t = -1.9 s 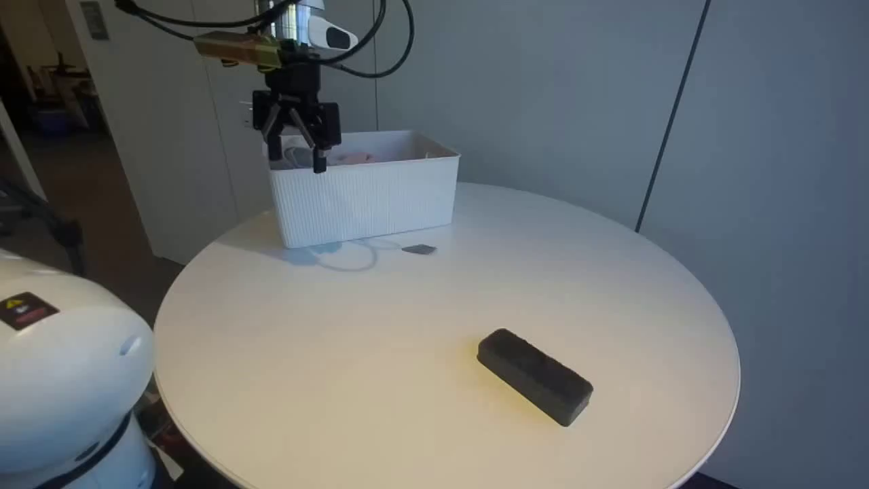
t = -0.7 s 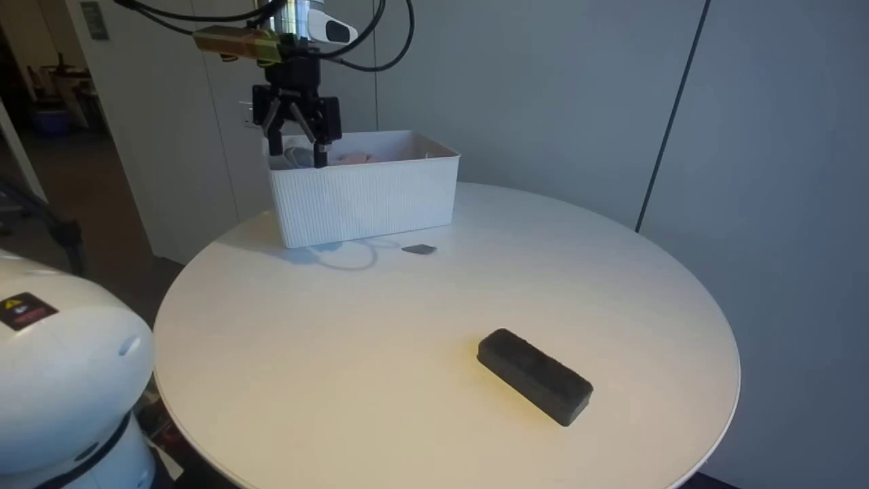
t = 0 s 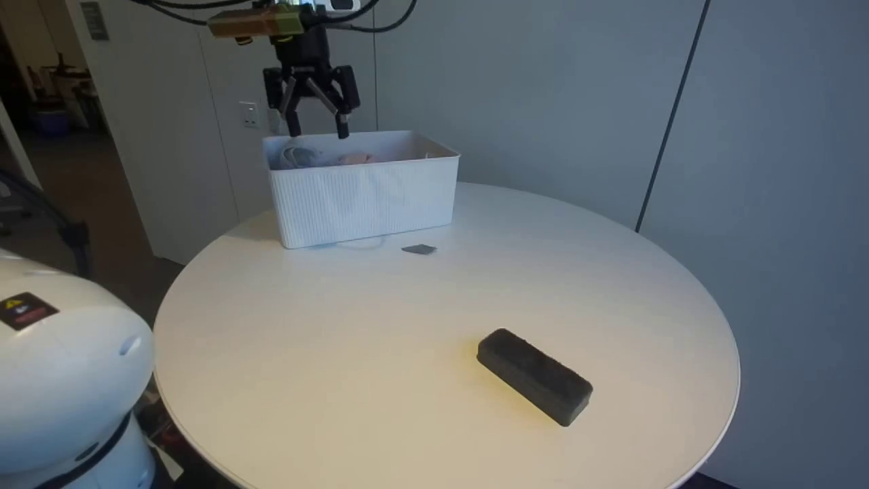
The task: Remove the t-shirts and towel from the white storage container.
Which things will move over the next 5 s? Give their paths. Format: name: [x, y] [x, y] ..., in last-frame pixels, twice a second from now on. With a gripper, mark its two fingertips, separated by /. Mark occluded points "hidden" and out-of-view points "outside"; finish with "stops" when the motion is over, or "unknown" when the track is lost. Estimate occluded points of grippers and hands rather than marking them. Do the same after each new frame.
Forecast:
peach t-shirt: [364, 166] [364, 166] [364, 166] [364, 167] [364, 168] [362, 165] [366, 143] [375, 104] [384, 68] [406, 65] [440, 167]
white towel: [307, 166] [307, 166] [307, 166] [307, 166] [308, 166] [309, 165] [314, 157] [321, 142] [316, 118] [321, 110] [344, 167]
gripper: [344, 139]/[299, 138] [360, 103]/[315, 107] [361, 145]/[323, 151] [360, 169]/[327, 175] [363, 179]/[340, 183] [358, 179]/[351, 179] [358, 134]/[351, 135] [363, 57]/[356, 60] outside outside [441, 32]/[432, 42]

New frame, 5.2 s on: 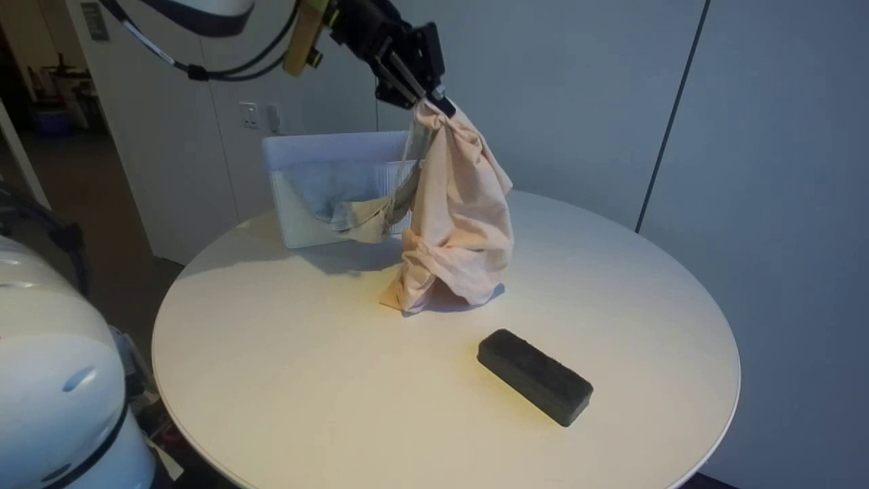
peach t-shirt: [455, 224] [459, 240] [463, 256] [465, 269] stops
white towel: [353, 198] [350, 193] [347, 187] [345, 182] [345, 181] [344, 173] [343, 181] [345, 201] [346, 211] stops
gripper: [454, 109]/[446, 116] [476, 210]/[466, 215] [465, 127]/[441, 146] [435, 30]/[409, 67] [434, 47]/[401, 71] [407, 46]/[368, 50] [360, 81]/[321, 73] [382, 104]/[345, 113] [380, 87]/[340, 107] [396, 108]/[354, 120] [376, 155]/[337, 157]

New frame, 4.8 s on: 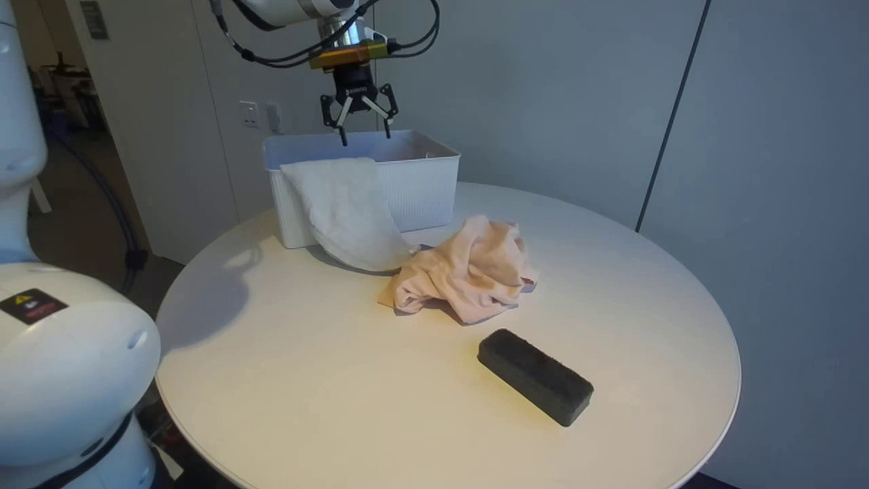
magenta t-shirt: hidden hidden hidden hidden hidden [383, 158] [384, 115] [393, 97] [404, 113] [409, 161] [413, 209]
gripper: [388, 138]/[348, 146] [372, 170]/[334, 169] [381, 201]/[344, 199] [379, 206]/[355, 205] [373, 197]/[368, 197] [371, 138]/[365, 138] [382, 58]/[376, 60] outside [436, 50]/[430, 55] [460, 185]/[454, 186] [457, 156]/[441, 158]

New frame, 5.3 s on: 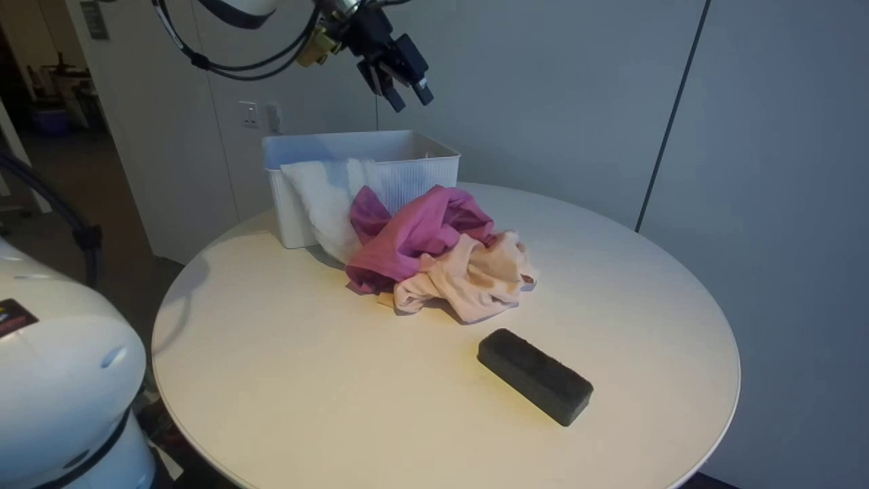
white towel: [346, 211] [346, 211] [346, 211] [346, 211] [346, 211] [346, 210] [346, 209] [350, 199] [361, 164] [366, 131] [377, 122]
gripper: [430, 102]/[404, 110] [382, 102]/[348, 104] [379, 143]/[338, 147] [394, 157]/[347, 164] [388, 153]/[341, 159] [385, 161]/[339, 165] [378, 168]/[351, 170] [369, 163]/[362, 164] [366, 93]/[358, 96] outside/[350, 3] outside

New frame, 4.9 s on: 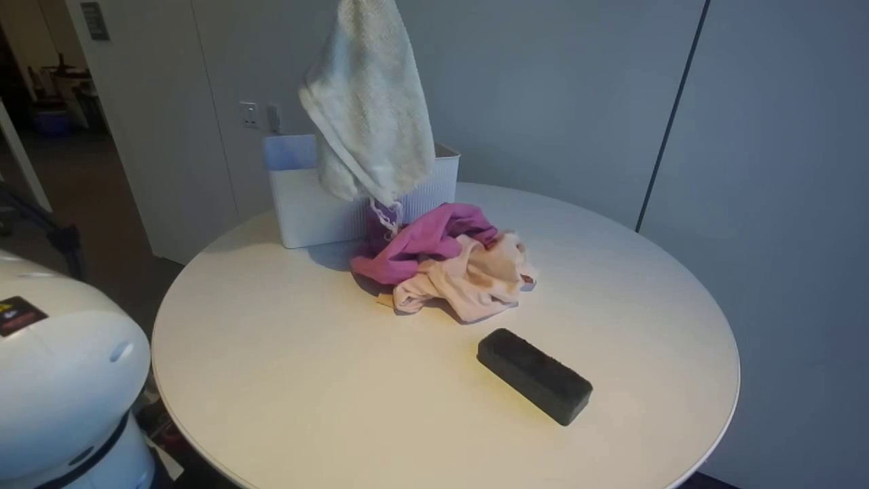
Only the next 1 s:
white towel: [371, 106] [396, 166] [422, 226]
gripper: outside [429, 88]/[421, 90] [439, 180]/[433, 180]

